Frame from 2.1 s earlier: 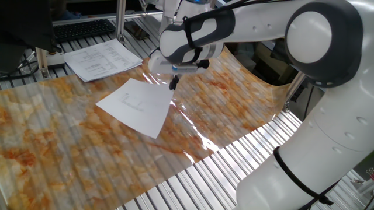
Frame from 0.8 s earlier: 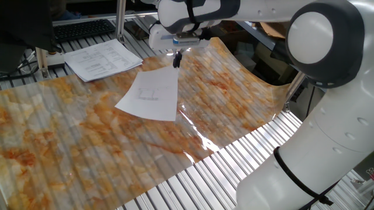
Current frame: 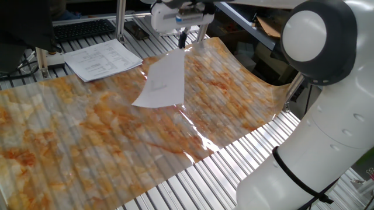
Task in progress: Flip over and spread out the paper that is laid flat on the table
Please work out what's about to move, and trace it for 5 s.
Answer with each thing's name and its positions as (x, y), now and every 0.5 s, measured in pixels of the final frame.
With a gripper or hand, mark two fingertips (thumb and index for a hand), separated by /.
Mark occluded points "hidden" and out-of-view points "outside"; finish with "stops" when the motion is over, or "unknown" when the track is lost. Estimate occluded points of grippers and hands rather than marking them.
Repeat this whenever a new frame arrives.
white printed paper sheet: (165, 82) (113, 99) (72, 99) (67, 98) (97, 103) (127, 109) (131, 109) stops
human hand: outside outside outside (30, 106)/(37, 109) (57, 102)/(70, 105) (86, 100)/(103, 103) (44, 100)/(60, 104) outside outside outside outside
gripper: (182, 47)/(182, 47) (185, 42)/(185, 42) (184, 42)/(184, 42) (181, 45)/(181, 45) (176, 47)/(176, 47) (168, 51)/(168, 51) (161, 55)/(161, 55) (156, 57)/(156, 57) stops

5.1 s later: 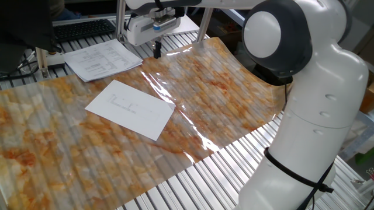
gripper: (157, 57)/(157, 57) (159, 58)/(159, 58) (160, 62)/(160, 62) (162, 68)/(162, 68) (164, 76)/(164, 76) (165, 80)/(165, 80) (166, 83)/(166, 83) (167, 88)/(167, 88) (169, 94)/(169, 94) (169, 95)/(169, 95) (171, 99)/(171, 99)

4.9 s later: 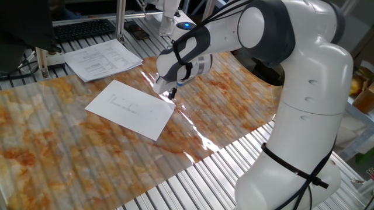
gripper: (171, 98)/(171, 98) (171, 99)/(171, 99) (171, 99)/(171, 99) (172, 99)/(172, 99) (175, 102)/(175, 102) (175, 103)/(175, 103) (176, 105)/(176, 105) (176, 105)/(176, 105) (176, 105)/(176, 105) (183, 102)/(168, 109) (181, 105)/(167, 111)

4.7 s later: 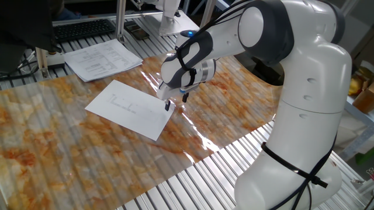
gripper: (183, 102)/(168, 109) (180, 106)/(166, 112) (179, 107)/(165, 113) (179, 106)/(164, 112) (179, 106)/(164, 112) (179, 106)/(164, 112) (179, 106)/(164, 112) (171, 109)/(171, 109) (170, 109)/(170, 109) (170, 105)/(170, 105) (172, 97)/(172, 97)

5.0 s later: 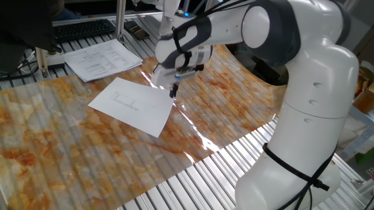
white printed paper sheet: (134, 105) (138, 101) (147, 96) (153, 92) (163, 85) (168, 81) (171, 79) (172, 79) (172, 79) (172, 76) (172, 73)
gripper: (172, 97)/(172, 97) (174, 89)/(174, 89) (177, 80)/(177, 80) (181, 73)/(181, 73) (189, 65)/(189, 65) (192, 59)/(192, 59) (196, 57)/(196, 57) (196, 58)/(196, 58) (196, 58)/(196, 58) (194, 57)/(194, 57) (196, 55)/(196, 55)

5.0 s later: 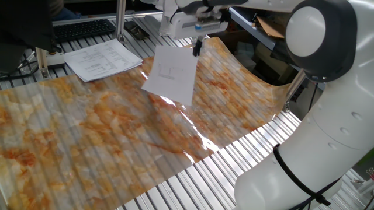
white printed paper sheet: (172, 73) (183, 68) (189, 66) (192, 67) (181, 73) (176, 75) (173, 79) (171, 80) (165, 83) stops
gripper: (196, 55)/(196, 55) (204, 48)/(204, 48) (208, 46)/(208, 46) (213, 43)/(213, 43) (202, 53)/(202, 53) (194, 60)/(194, 60) (188, 65)/(188, 65) (188, 66)/(188, 66) (183, 71)/(183, 71) (180, 73)/(180, 73) (180, 74)/(180, 74)

